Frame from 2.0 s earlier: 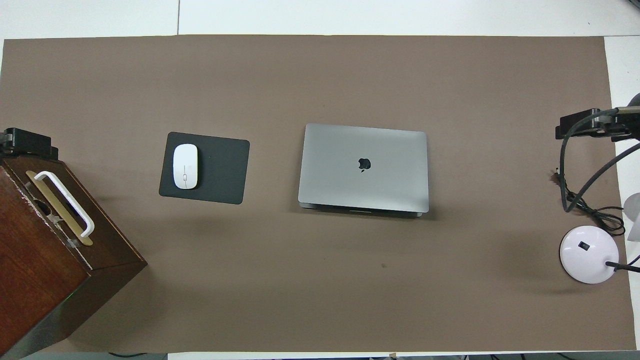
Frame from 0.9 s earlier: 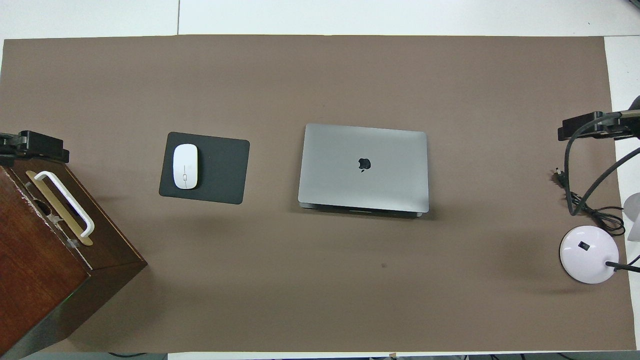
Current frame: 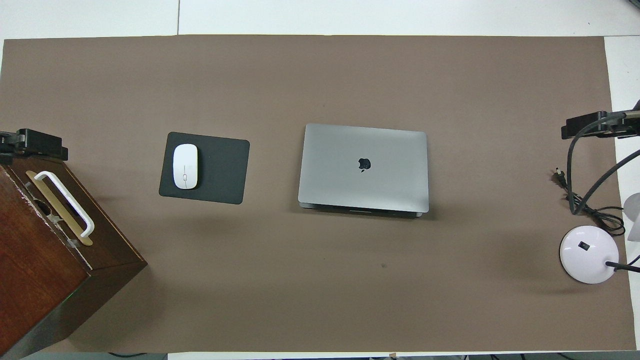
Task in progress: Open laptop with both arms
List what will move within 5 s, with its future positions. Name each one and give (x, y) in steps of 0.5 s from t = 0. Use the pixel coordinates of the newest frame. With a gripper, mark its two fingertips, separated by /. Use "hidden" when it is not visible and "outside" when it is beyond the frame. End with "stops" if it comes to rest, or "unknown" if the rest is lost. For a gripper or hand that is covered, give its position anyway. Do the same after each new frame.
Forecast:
robot's left gripper: (62, 154)/(9, 158) (51, 154)/(29, 156) (38, 147)/(37, 147) (55, 138)/(54, 138) (106, 136)/(105, 136) (179, 155)/(178, 155) (217, 179)/(217, 179) (245, 188)/(244, 188) (263, 197)/(262, 197) (284, 213)/(284, 213) (304, 229)/(304, 229)
robot's right gripper: (620, 132)/(568, 132) (636, 129)/(586, 135) (629, 132)/(584, 141) (569, 138)/(534, 141) (493, 157)/(465, 154) (452, 178)/(426, 170) (423, 191)/(401, 178) (406, 200)/(385, 187) (396, 205)/(371, 192) (388, 212)/(363, 200) (388, 213)/(362, 201)

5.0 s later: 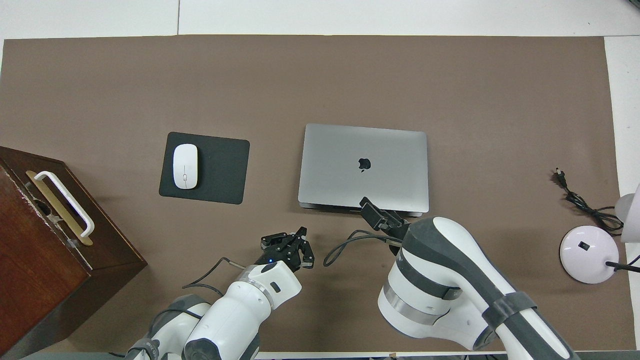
robot's left gripper: (304, 229)/(304, 229) (311, 221)/(311, 221) (313, 217)/(313, 216) (313, 209)/(313, 209) (311, 205)/(311, 205) stops
robot's right gripper: (388, 213)/(362, 201) (387, 217)/(360, 206) (387, 218)/(360, 206) (384, 223)/(357, 211) (381, 221)/(354, 209) (381, 220)/(354, 207) (384, 213)/(357, 199) (385, 210)/(358, 196) (386, 197)/(358, 182) (389, 189)/(360, 174) (396, 177)/(368, 163)

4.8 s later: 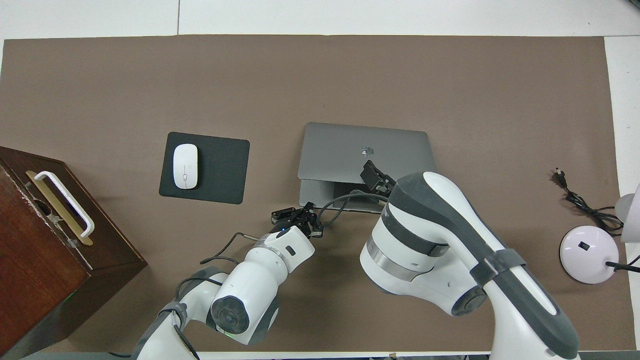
silver laptop: (365, 169) (365, 169) (365, 168) (365, 168) (365, 168) (365, 167) (365, 165) (366, 159) (367, 153) stops
robot's right gripper: (395, 180)/(367, 165) (398, 174)/(369, 160) (405, 164)/(373, 152) (402, 156)/(370, 146) (377, 146)/(345, 136) (375, 137)/(343, 125) (374, 128)/(342, 117) (377, 115)/(346, 103) (382, 104)/(350, 92) (378, 104)/(346, 92) (383, 90)/(350, 80)

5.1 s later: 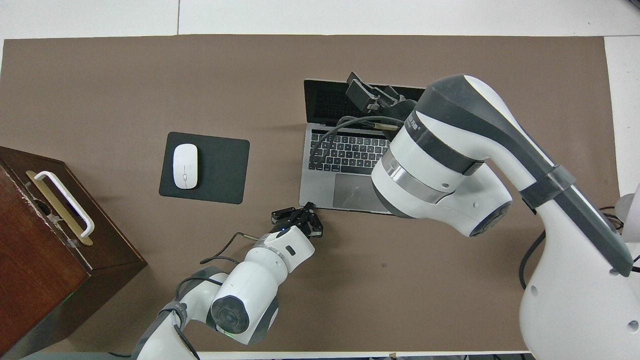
robot's left gripper: (311, 204)/(311, 204) (311, 204)/(311, 204) (311, 204)/(311, 204) (309, 202)/(309, 202) (306, 199)/(306, 199) (307, 200)/(306, 200) (305, 197)/(305, 197) (281, 201)/(281, 201) (236, 204)/(236, 204) (188, 203)/(188, 203) (125, 202)/(124, 202)
robot's right gripper: (384, 88)/(351, 78) (377, 89)/(344, 78) (350, 87)/(316, 74) (350, 77)/(315, 65) (379, 54)/(337, 54) (410, 41)/(365, 51) (412, 44)/(368, 53) (430, 38)/(386, 46) (434, 35)/(390, 42) (440, 34)/(396, 39) (446, 27)/(404, 28)

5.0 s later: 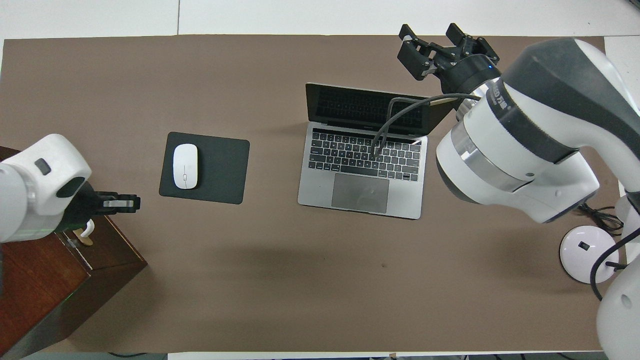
robot's left gripper: (133, 202)/(133, 202) (62, 205)/(60, 205) (41, 213)/outside outside outside outside outside outside (7, 230)/outside stops
robot's right gripper: (447, 28)/(403, 30) (436, 8)/outside outside (472, 31)/(436, 32) (563, 89)/(519, 92) (639, 122)/(586, 125) outside/(601, 128) outside/(607, 144) outside/(597, 149) outside/(600, 149) outside/(604, 148)

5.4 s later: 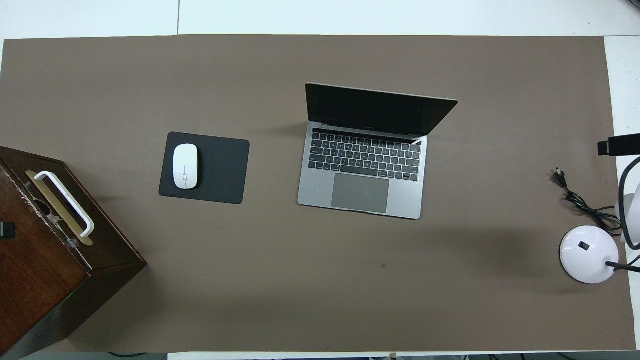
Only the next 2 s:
robot's right gripper: outside/(605, 148) outside/(592, 148) (616, 145)/(564, 148) (622, 149)/(569, 151) (619, 151)/(567, 154)

